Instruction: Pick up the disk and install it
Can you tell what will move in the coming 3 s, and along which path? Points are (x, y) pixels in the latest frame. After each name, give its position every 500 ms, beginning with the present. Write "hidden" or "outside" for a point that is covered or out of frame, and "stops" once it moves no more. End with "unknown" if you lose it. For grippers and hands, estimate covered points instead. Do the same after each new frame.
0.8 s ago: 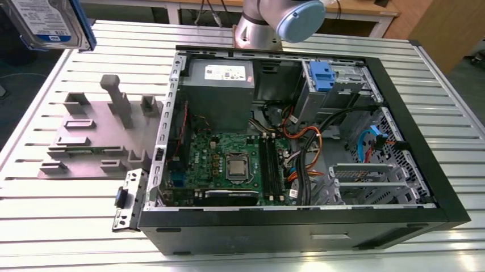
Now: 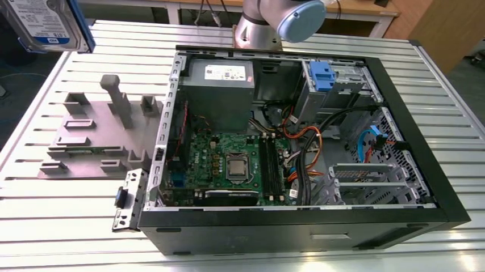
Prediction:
hard disk in blue caddy: (46, 20) (45, 21) (44, 22) (43, 24) (42, 25) stops

